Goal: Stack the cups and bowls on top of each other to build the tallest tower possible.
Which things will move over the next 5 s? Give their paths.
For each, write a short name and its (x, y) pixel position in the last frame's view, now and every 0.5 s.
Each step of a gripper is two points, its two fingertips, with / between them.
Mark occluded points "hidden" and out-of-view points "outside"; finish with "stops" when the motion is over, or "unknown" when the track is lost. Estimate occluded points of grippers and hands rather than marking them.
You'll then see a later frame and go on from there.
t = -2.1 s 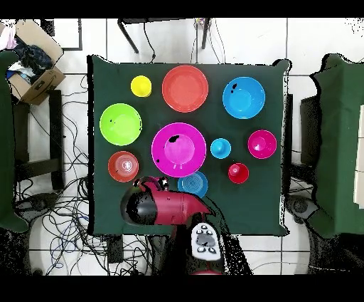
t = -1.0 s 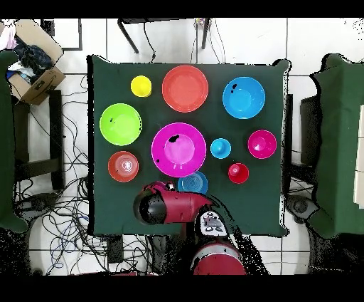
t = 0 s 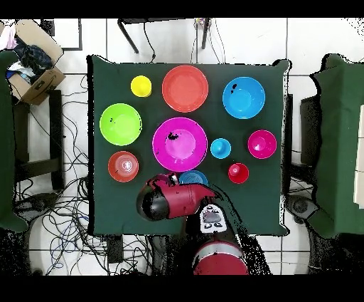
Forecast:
gripper: (162, 175)/(172, 172) (164, 171)/(174, 168) (166, 164)/(177, 160) (168, 158)/(179, 154) (168, 157)/(178, 153) (166, 158)/(176, 153) (164, 154)/(174, 148) (159, 150)/(168, 144) (160, 148)/(168, 142) (165, 148)/(173, 142) (167, 150)/(175, 145)

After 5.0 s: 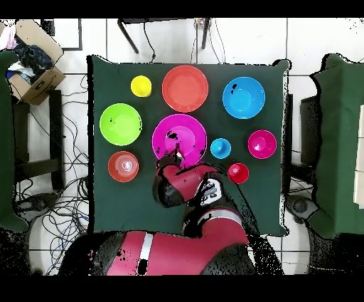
large magenta bowl: (179, 141) (179, 141) (179, 141) (179, 141) (179, 141) (179, 141) (179, 141) (179, 141) (178, 142) (174, 144) (169, 150)
gripper: (167, 150)/(175, 145) (170, 146)/(179, 141) (169, 140)/(178, 134) (166, 142)/(175, 136) (158, 147)/(167, 141) (152, 152)/(161, 146) (152, 153)/(161, 148) (151, 156)/(160, 151) (151, 162)/(160, 156) (152, 164)/(161, 159) (151, 167)/(160, 162)

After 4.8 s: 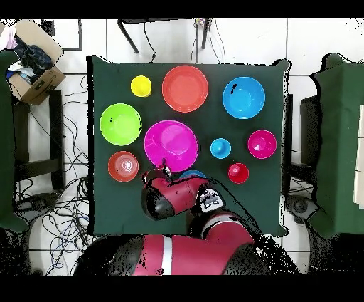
large magenta bowl: (171, 146) (165, 157) (163, 161) (163, 160) (165, 157) (174, 154) (176, 154) stops
gripper: (152, 165)/(161, 160) (149, 167)/(158, 163) (143, 171)/(153, 166) (143, 170)/(152, 166) (143, 169)/(152, 165) (144, 165)/(154, 161) (148, 163)/(158, 159) (150, 163)/(159, 159) (151, 165)/(161, 161) (156, 168)/(165, 165) (159, 167)/(165, 165)

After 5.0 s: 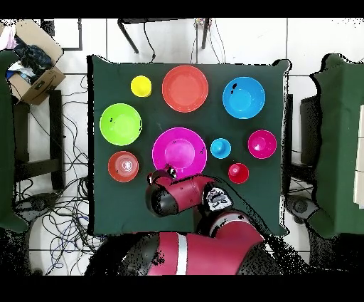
large magenta bowl: (179, 154) (183, 151) (184, 150) (185, 150) (186, 150) (184, 151) stops
gripper: (160, 167)/(164, 165) (162, 162)/(164, 161) (164, 161)/(165, 161) (165, 161)/(166, 161) (166, 160)/(166, 160) (162, 164)/(171, 160) (161, 166)/(171, 163) (162, 171)/(172, 168) (163, 176)/(174, 173) (167, 174)/(179, 172) (175, 174)/(186, 173)

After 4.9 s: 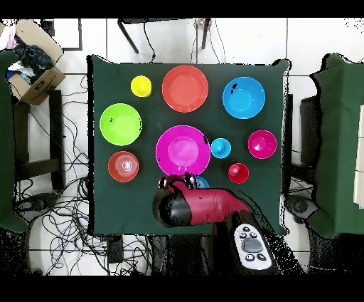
gripper: (174, 174)/(186, 172) (176, 177)/(187, 175) (175, 181)/(186, 179) (175, 180)/(186, 179) (185, 178)/(196, 177) (202, 175)/(213, 174) (212, 165)/(223, 163) (210, 145)/(221, 142) (223, 140)/(234, 136) (235, 144)/(247, 140) (236, 149)/(247, 145)

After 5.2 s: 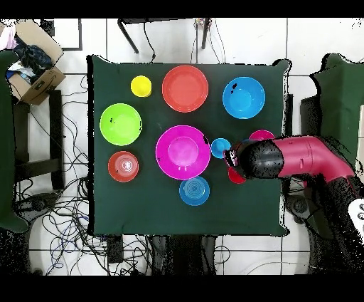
gripper: (235, 152)/(246, 147) (233, 157)/(244, 153) (232, 161)/(243, 157) (228, 160)/(239, 156) (223, 160)/(234, 156) (219, 161)/(229, 157) (221, 169)/(231, 164) (228, 176)/(238, 172) (233, 185)/(243, 182) (229, 192)/(239, 188) (227, 190)/(237, 186)

